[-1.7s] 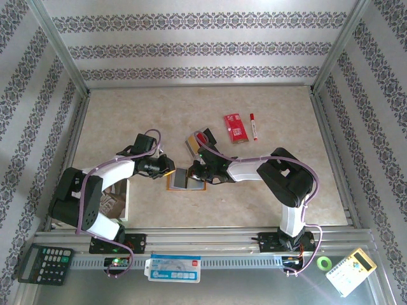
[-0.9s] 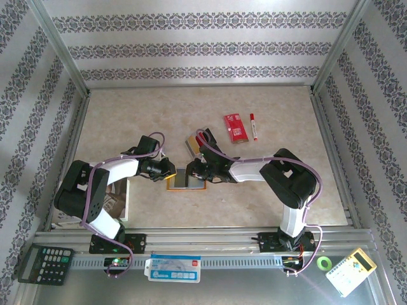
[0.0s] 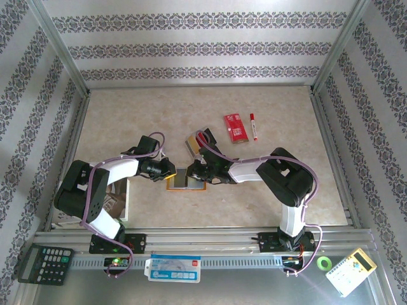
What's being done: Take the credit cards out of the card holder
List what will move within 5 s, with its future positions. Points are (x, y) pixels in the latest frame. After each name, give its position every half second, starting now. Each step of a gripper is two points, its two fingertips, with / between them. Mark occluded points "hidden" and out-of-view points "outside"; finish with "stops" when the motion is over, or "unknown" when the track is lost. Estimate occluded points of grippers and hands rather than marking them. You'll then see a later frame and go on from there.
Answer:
black credit card: (181, 179) (192, 179) (198, 157) (197, 138) (194, 135) (196, 131) (211, 128) (216, 122) (212, 126) (209, 129) (209, 132)
robot's left gripper: (173, 173)/(175, 172) (172, 172)/(178, 168) (174, 152)/(185, 143) (186, 139)/(191, 132) (192, 129)/(192, 129) (187, 129)/(188, 127) (150, 143)/(159, 131) (141, 149)/(154, 137) (144, 146)/(156, 134) stops
robot's right gripper: (186, 173)/(187, 174) (199, 173)/(199, 173) (206, 151)/(206, 151) (204, 133)/(204, 133) (202, 131)/(203, 132) (197, 131)/(197, 131) (218, 128)/(218, 128) (217, 121)/(217, 121) (208, 128)/(208, 128) (210, 128)/(210, 128) (211, 131)/(212, 131)

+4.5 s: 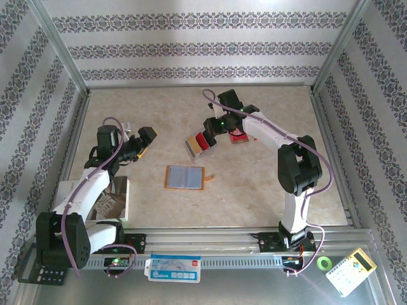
robot's left gripper: (145, 145)/(156, 132) (146, 144)/(156, 131) (146, 146)/(156, 133) (143, 152)/(155, 139) (142, 153)/(154, 140) (141, 154)/(154, 142) (141, 154)/(154, 142) (150, 168)/(158, 161) (163, 182)/(166, 180) (168, 180)/(171, 178) (169, 180)/(172, 179)
robot's right gripper: (210, 128)/(210, 128) (211, 131)/(212, 131) (205, 129)/(215, 127) (185, 168)/(200, 166) (173, 170)/(188, 168) (175, 176)/(189, 174) (182, 176)/(192, 173) stops

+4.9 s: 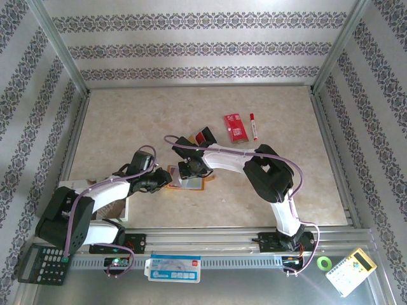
robot's right gripper: (184, 175)/(191, 174) (184, 175)/(191, 174) (185, 175)/(191, 174) (183, 169)/(190, 169) (177, 166)/(188, 168) (178, 164)/(192, 168) (182, 165)/(197, 167) (195, 170)/(209, 172) (180, 165)/(194, 167) (179, 166)/(194, 168) (189, 171)/(202, 172)

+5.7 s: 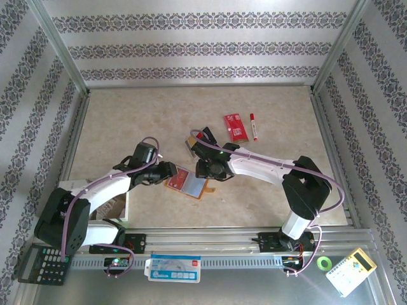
orange card holder: (186, 182) (186, 182) (190, 177) stops
robot's left gripper: (171, 173)/(176, 170) (161, 173)/(171, 166) (161, 172)/(172, 166) (167, 172)/(174, 168) (173, 176)/(179, 174) (173, 182)/(178, 180) (175, 168)/(179, 166) (176, 170)/(179, 169) stops
robot's right gripper: (200, 173)/(211, 173) (195, 183)/(202, 183) (196, 173)/(203, 171) (195, 167)/(204, 167) (192, 166)/(200, 167) (192, 167)/(198, 169) (188, 170)/(191, 172) stops

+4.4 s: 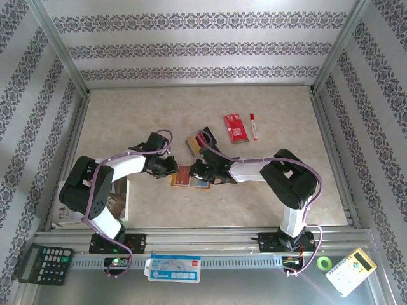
red credit card: (182, 175) (182, 175) (182, 175) (182, 175) (184, 176) (186, 176) (186, 177) (188, 176) (197, 176) (196, 168) (192, 159)
robot's left gripper: (175, 171)/(177, 170) (175, 171)/(177, 170) (175, 171)/(177, 170) (175, 171)/(177, 170) (173, 170)/(178, 169) (178, 168)/(181, 167) (179, 171)/(182, 170) (179, 171)/(182, 169) (178, 168)/(185, 165) (184, 164)/(195, 157) (189, 157)/(193, 154)
robot's right gripper: (189, 172)/(191, 173) (189, 172)/(191, 173) (188, 172)/(190, 172) (188, 173)/(190, 174) (192, 174)/(192, 174) (192, 174)/(194, 174) (191, 174)/(193, 175) (193, 174)/(193, 174) (203, 172)/(203, 172) (201, 167)/(201, 167) (199, 157)/(199, 157)

